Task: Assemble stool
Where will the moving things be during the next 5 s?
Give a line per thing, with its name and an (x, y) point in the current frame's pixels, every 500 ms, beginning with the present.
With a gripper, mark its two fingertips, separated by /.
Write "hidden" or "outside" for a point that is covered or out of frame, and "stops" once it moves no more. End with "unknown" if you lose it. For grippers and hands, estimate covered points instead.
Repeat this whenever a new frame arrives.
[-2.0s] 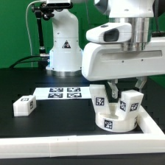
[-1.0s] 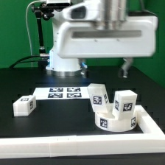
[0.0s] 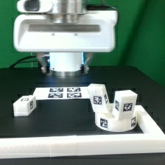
white stool leg: (25, 105) (25, 105) (25, 105) (25, 105) (25, 105) (25, 105) (25, 105) (25, 105) (25, 105) (25, 105) (27, 98)
gripper: (53, 73)/(83, 73) (7, 84)/(36, 86) (4, 88)/(32, 89) outside/(22, 98) (4, 93)/(29, 92) (5, 95)/(30, 93) (8, 98)/(33, 96) (9, 100)/(34, 99) (11, 105)/(34, 104) (11, 109)/(35, 108) (18, 109)/(29, 109)

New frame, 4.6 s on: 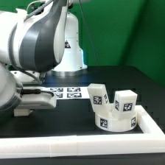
white stool leg: (25, 105) (27, 96) (30, 86) (37, 77) (45, 69) (53, 62) (61, 63) (79, 60) (97, 58) (114, 67) (122, 72)
gripper: (13, 109)/(32, 108) (18, 109)/(29, 109) (20, 96)/(32, 95) (30, 77)/(43, 78) (31, 76)/(45, 76) (44, 63)/(58, 63) (52, 62)/(66, 61) (85, 52)/(98, 50) (88, 54)/(102, 51) (114, 67)/(128, 65) (116, 68)/(130, 66)

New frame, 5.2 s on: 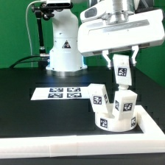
round white stool seat: (116, 118) (116, 118) (116, 118) (116, 118) (116, 118) (116, 118) (116, 118) (116, 118) (116, 118) (114, 118) (112, 118)
white stool leg: (99, 98) (99, 98) (99, 98) (99, 98) (99, 98) (99, 98) (99, 98) (99, 98) (98, 98) (96, 99) (95, 99)
white stool leg: (122, 72) (120, 73) (121, 76) (120, 80) (120, 83) (120, 85) (122, 86) (125, 87) (125, 89) (122, 91) (119, 92)
gripper: (116, 68)/(130, 66) (113, 70)/(128, 68) (116, 73)/(130, 72) (112, 75)/(127, 74) (113, 80)/(127, 79) (113, 80)/(127, 80) (115, 81)/(129, 80) (117, 83)/(131, 83) (119, 86)/(133, 85) (114, 88)/(128, 87) (112, 89)/(129, 88)

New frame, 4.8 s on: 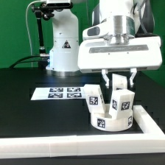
white stool leg: (120, 91) (117, 92) (115, 93) stops
gripper: (113, 88)/(127, 87) (108, 89)/(134, 88) (107, 82)/(135, 81) (106, 75)/(134, 74) (106, 76)/(134, 74) (108, 78)/(135, 77) (106, 77)/(134, 75) (108, 78)/(133, 75) (110, 79)/(129, 75) (113, 80)/(122, 74) (114, 82)/(118, 77)

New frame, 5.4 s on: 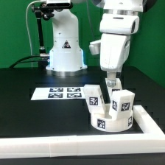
round white stool seat: (112, 119) (112, 119) (112, 118) (109, 118) (105, 115) (103, 113) (102, 112) (103, 113) (104, 113) (106, 113) (109, 113)
white stool leg: (95, 100) (95, 100) (94, 99) (92, 98) (90, 94) (91, 92) (94, 91) (99, 90) (99, 90) (101, 90) (104, 90)
white stool leg: (122, 105) (122, 105) (121, 104) (118, 104) (109, 102) (101, 100) (95, 98) (92, 98) (93, 98) (95, 98) (98, 98)
white stool leg: (115, 93) (115, 93) (114, 92) (113, 92) (117, 92) (118, 92) (117, 92) (118, 91) (121, 92) (123, 92) (125, 93)
gripper: (112, 86)/(116, 79) (115, 90)/(119, 83) (116, 88)/(118, 85) (113, 88)/(118, 85) (112, 87)/(123, 86) (111, 86)/(125, 87) (112, 85)/(126, 87) (113, 85)/(125, 87) (116, 84)/(125, 88) (121, 86)/(125, 89) (125, 86)/(125, 90)

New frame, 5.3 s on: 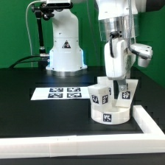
gripper: (127, 86)/(125, 90) (128, 85)/(124, 92) (130, 79)/(126, 86) (126, 80)/(128, 88) (121, 79)/(135, 84) (120, 79)/(140, 83) (115, 81)/(142, 80) (112, 83)/(139, 80) (119, 80)/(141, 76) (124, 79)/(139, 73) (123, 86)/(135, 80)

